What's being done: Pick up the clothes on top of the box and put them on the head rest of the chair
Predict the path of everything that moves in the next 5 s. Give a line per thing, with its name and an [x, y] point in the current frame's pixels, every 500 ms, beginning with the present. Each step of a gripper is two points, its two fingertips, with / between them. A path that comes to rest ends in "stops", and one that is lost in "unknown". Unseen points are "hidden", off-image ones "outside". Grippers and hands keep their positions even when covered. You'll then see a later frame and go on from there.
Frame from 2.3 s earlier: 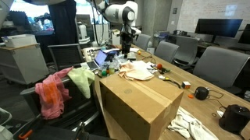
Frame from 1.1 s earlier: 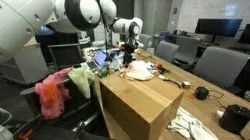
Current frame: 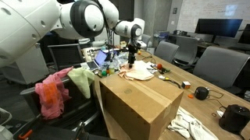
peach cloth: [136, 71] [136, 71] [136, 70] [132, 68] [126, 64] [119, 65] [112, 67] [109, 67] [105, 62] [107, 57] [103, 48]
gripper: [131, 68]/[129, 64] [130, 67]/[130, 65] [130, 65]/[130, 65] [130, 57]/[130, 57] [121, 52]/[121, 51] [113, 50]/[113, 50] [105, 52]/[105, 51] [102, 47]/[102, 47] [99, 34]/[99, 34] [100, 26]/[100, 26] [96, 16]/[96, 15]

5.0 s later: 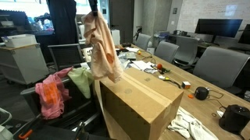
peach cloth: [103, 48] [98, 44] [90, 42] [80, 43] [75, 40] [70, 40] [70, 44] [71, 51] [78, 78] stops
gripper: [96, 16]/[96, 15] [90, 5]/[89, 4] [81, 8]/[81, 8] [71, 10]/[71, 9] [62, 5]/[61, 5] [56, 3]/[55, 3] [56, 4]/[55, 4] [56, 5]/[56, 5] [62, 7]/[53, 4] [72, 11]/[58, 6] [81, 24]/[71, 20]

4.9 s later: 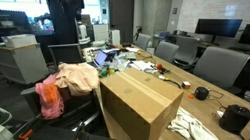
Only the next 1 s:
gripper: [79, 20]/[68, 16] [84, 43]/[76, 37] [85, 68]/[81, 56]

